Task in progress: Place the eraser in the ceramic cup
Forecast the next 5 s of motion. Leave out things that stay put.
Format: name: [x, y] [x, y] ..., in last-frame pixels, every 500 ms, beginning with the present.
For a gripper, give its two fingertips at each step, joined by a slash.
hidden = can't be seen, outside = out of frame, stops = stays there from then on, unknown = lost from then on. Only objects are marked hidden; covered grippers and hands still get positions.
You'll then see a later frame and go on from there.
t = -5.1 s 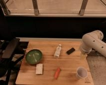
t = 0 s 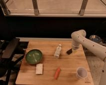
robot's right gripper: [73, 55]/[72, 50] [73, 54]/[72, 52] [73, 56]/[72, 51] [72, 56]/[71, 51] [72, 56]/[71, 51] [72, 55]/[71, 54] [72, 56]/[71, 53] [72, 55]/[72, 54] [73, 56]/[73, 55] [72, 57]/[70, 52] [71, 57]/[68, 48]

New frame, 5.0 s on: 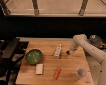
robot's right gripper: [71, 57]/[68, 48] [71, 56]/[68, 47] [71, 56]/[68, 47] [71, 57]/[68, 49] [71, 57]/[68, 49] [71, 57]/[68, 49] [71, 57]/[68, 49] [71, 57]/[68, 49] [71, 57]/[68, 49] [71, 57]/[68, 49] [70, 56]/[68, 51]

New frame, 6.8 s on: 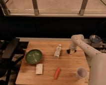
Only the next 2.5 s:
black eraser: [72, 51] [72, 51] [72, 51] [72, 49] [73, 48] [74, 48]
robot's right gripper: [70, 53]/[69, 52] [70, 53]/[69, 52] [70, 53]/[69, 52] [70, 51]/[70, 50] [71, 49]/[71, 48] [72, 50]/[72, 49]

